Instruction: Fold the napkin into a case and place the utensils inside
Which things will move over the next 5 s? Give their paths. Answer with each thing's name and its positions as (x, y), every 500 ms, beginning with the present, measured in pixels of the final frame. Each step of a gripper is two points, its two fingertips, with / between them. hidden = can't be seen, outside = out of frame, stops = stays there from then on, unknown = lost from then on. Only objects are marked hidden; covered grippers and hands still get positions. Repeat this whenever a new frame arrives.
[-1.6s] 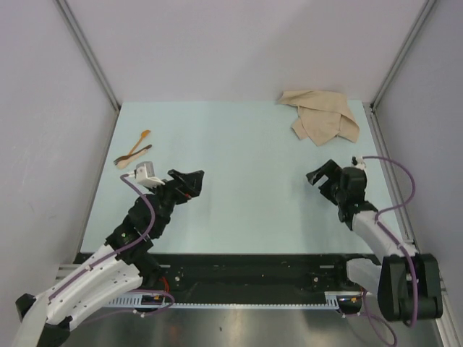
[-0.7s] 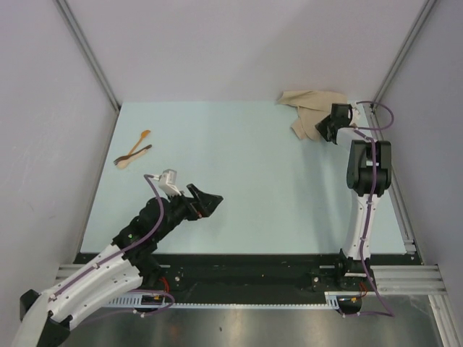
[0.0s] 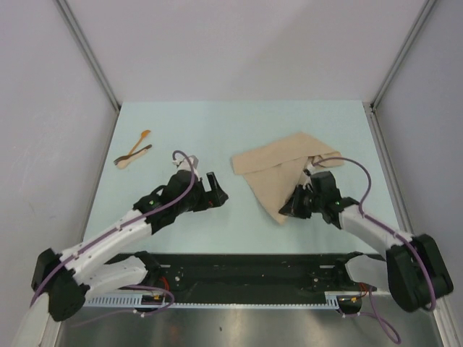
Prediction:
beige cloth napkin: (284, 171) (285, 174) (286, 178) (282, 170) (278, 160) (268, 152) (262, 174) (252, 186) (252, 181) stops
robot's left gripper: (204, 200)/(226, 196) (225, 186)/(244, 183) (233, 175)/(242, 172) (240, 173)/(240, 173) (237, 151)/(237, 151) (175, 119)/(175, 119) (169, 131)/(169, 131) (186, 136)/(193, 128) (187, 145)/(197, 137) (205, 197)/(216, 191) (199, 196)/(209, 192)
robot's right gripper: (279, 211)/(280, 212) (321, 170)/(339, 183) (336, 155)/(349, 164) (334, 162)/(344, 172) (340, 159)/(340, 159) (384, 131)/(384, 131) (357, 135)/(357, 135) (309, 120)/(314, 124) (298, 137)/(310, 141) (323, 195)/(336, 203) (288, 195)/(299, 201)

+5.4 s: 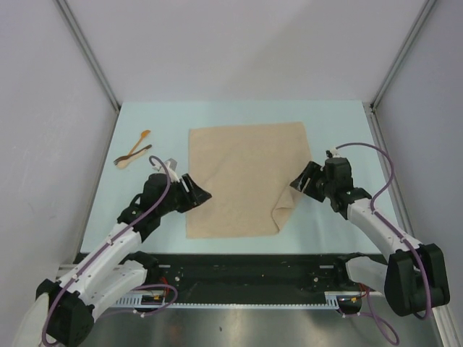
beige cloth napkin: (248, 179) (248, 179) (248, 179) (249, 179) (250, 180) (251, 180) (253, 180) stops
robot's left gripper: (200, 200)/(210, 195) (199, 204)/(210, 199) (194, 212)/(206, 206) (193, 214)/(205, 208) (186, 231)/(195, 225) (182, 237)/(190, 231) (188, 237)/(197, 231) (195, 236)/(195, 236) (194, 227)/(194, 227) (195, 212)/(195, 212) (187, 238)/(189, 237)
robot's right gripper: (292, 184)/(304, 190) (289, 198)/(298, 203) (288, 199)/(294, 202) (287, 206)/(291, 208) (306, 209)/(306, 209) (313, 215)/(313, 215) (323, 213)/(323, 213) (331, 223)/(331, 223) (331, 220)/(331, 220) (329, 207)/(329, 207) (326, 213)/(326, 213)

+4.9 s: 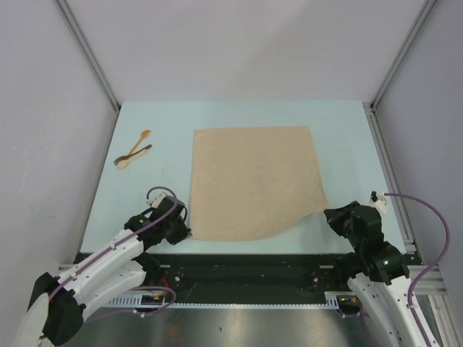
beige cloth napkin: (255, 182) (255, 183) (255, 183) (255, 183) (265, 183) (260, 202) (255, 206) (252, 192) (252, 198) (252, 207) (252, 209)
robot's left gripper: (190, 233)/(190, 233) (184, 241)/(194, 234) (185, 242)/(195, 235) (195, 237)/(195, 237) (202, 196)/(202, 196) (144, 153)/(144, 153) (195, 136)/(195, 136) (201, 126)/(201, 126) (190, 176)/(190, 176) (187, 211)/(187, 211) (184, 222)/(184, 222)
robot's right gripper: (326, 211)/(326, 211) (323, 213)/(323, 213) (323, 214)/(323, 214) (323, 213)/(323, 213) (329, 197)/(329, 197) (401, 183)/(401, 183) (330, 127)/(330, 127) (306, 124)/(306, 124) (319, 178)/(319, 178) (330, 214)/(330, 214) (326, 231)/(326, 231)

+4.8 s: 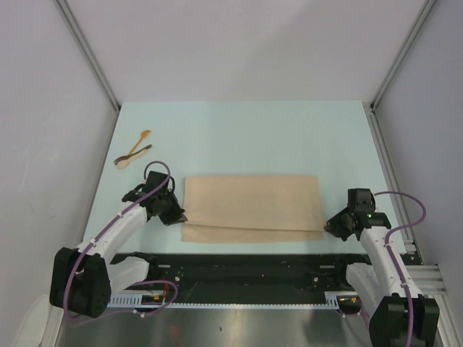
robot's left gripper: (185, 219)/(185, 219) (182, 225)/(182, 225) (181, 230)/(181, 230) (182, 232)/(182, 232) (182, 235)/(182, 235) (182, 238)/(182, 238) (182, 239)/(182, 239) (178, 242)/(181, 239) (168, 231)/(182, 223) (203, 190)/(205, 189) (207, 190)/(208, 189)
robot's right gripper: (327, 228)/(327, 228) (326, 234)/(326, 234) (325, 239)/(325, 239) (327, 233)/(327, 233) (326, 232)/(326, 232) (326, 234)/(326, 234) (326, 234)/(326, 234) (326, 233)/(327, 234) (325, 211)/(336, 224) (303, 186)/(314, 191) (292, 183)/(298, 186)

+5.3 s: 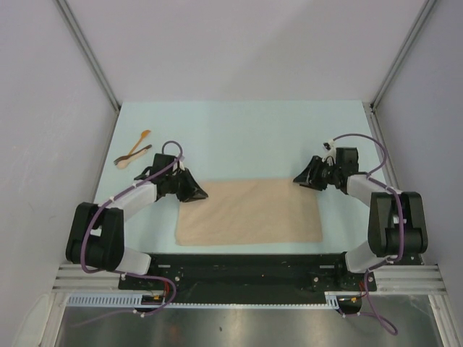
beige cloth napkin: (249, 212) (249, 212) (249, 212) (249, 211) (249, 211) (249, 211) (249, 211) (258, 210) (279, 207) (257, 210) (247, 211)
robot's left gripper: (206, 196)/(206, 195) (202, 195)/(204, 194) (197, 193)/(198, 192) (191, 189)/(192, 188) (185, 180)/(193, 175) (207, 203)/(216, 202) (209, 206)/(218, 205) (209, 205)/(219, 205) (213, 204)/(222, 202) (199, 198)/(207, 194) (194, 201)/(203, 197)
robot's right gripper: (294, 181)/(299, 183) (291, 176)/(295, 178) (299, 171)/(306, 174) (300, 175)/(302, 176) (310, 164)/(320, 169) (312, 196)/(324, 200) (310, 207)/(321, 211) (315, 207)/(315, 207) (343, 192)/(343, 192) (276, 193)/(276, 193) (228, 208)/(228, 208)

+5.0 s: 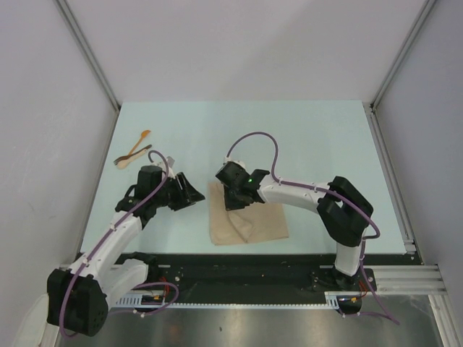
robot's left gripper: (195, 201)/(203, 197) (193, 207)/(201, 202) (193, 207)/(201, 202) (194, 206)/(202, 202) (197, 210)/(207, 206) (201, 198)/(207, 195) (208, 192)/(211, 190) (208, 189)/(215, 186) (210, 184)/(213, 183) (201, 182)/(211, 178) (213, 187)/(213, 187)
robot's right gripper: (229, 208)/(229, 208) (221, 211)/(221, 211) (221, 208)/(221, 208) (211, 213)/(220, 214) (231, 211)/(240, 211) (235, 230)/(243, 231) (228, 238)/(234, 238) (211, 241)/(218, 240) (257, 226)/(259, 227) (270, 229)/(274, 230) (263, 185)/(264, 185)

